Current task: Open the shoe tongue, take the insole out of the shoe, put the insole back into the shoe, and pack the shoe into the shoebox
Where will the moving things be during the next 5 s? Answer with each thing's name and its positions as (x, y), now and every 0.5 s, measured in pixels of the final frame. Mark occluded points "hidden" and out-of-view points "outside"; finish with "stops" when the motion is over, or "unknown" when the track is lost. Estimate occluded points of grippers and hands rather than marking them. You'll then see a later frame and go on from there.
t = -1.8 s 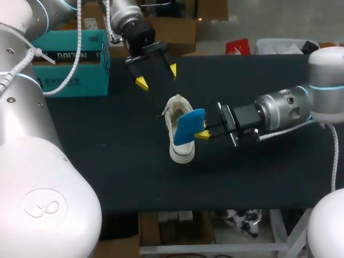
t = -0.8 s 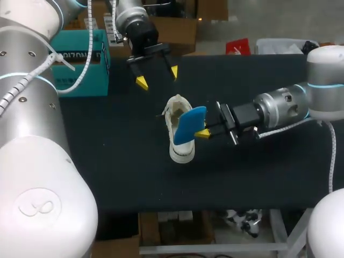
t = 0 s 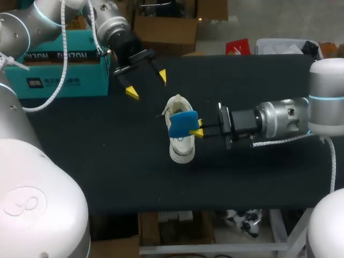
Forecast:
robot's left gripper: (150, 85) (152, 103) (149, 109) (150, 115) (161, 125) (166, 125) (172, 124) (171, 124) (176, 122) (175, 120) (173, 121)

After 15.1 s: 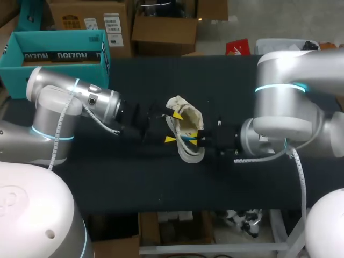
robot's left gripper: (176, 127) (165, 121) (157, 118) (143, 115) (135, 114) (135, 114) (138, 115) (147, 119) (149, 123) (155, 128) (164, 125)
robot's right gripper: (195, 140) (193, 146) (194, 141) (194, 139) (192, 146) (192, 139) (203, 132) (210, 127) (227, 120) (232, 120) (242, 123)

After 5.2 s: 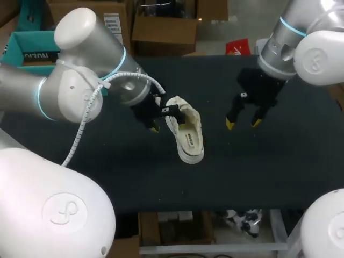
white sneaker: (184, 130) (184, 130) (183, 127) (180, 121) (169, 111) (127, 80) (86, 50) (53, 28) (56, 39) (58, 51) (60, 59)
blue and white insole: (185, 131) (185, 131) (184, 129) (179, 123) (176, 119) hidden hidden hidden hidden hidden hidden
robot's left gripper: (168, 124) (174, 125) (173, 121) (175, 113) (170, 103) (155, 79) (94, 30) (34, 1) (32, 16) (44, 35) (50, 46)
robot's right gripper: (243, 123) (254, 127) (253, 131) (254, 132) (261, 127) (266, 124) stops

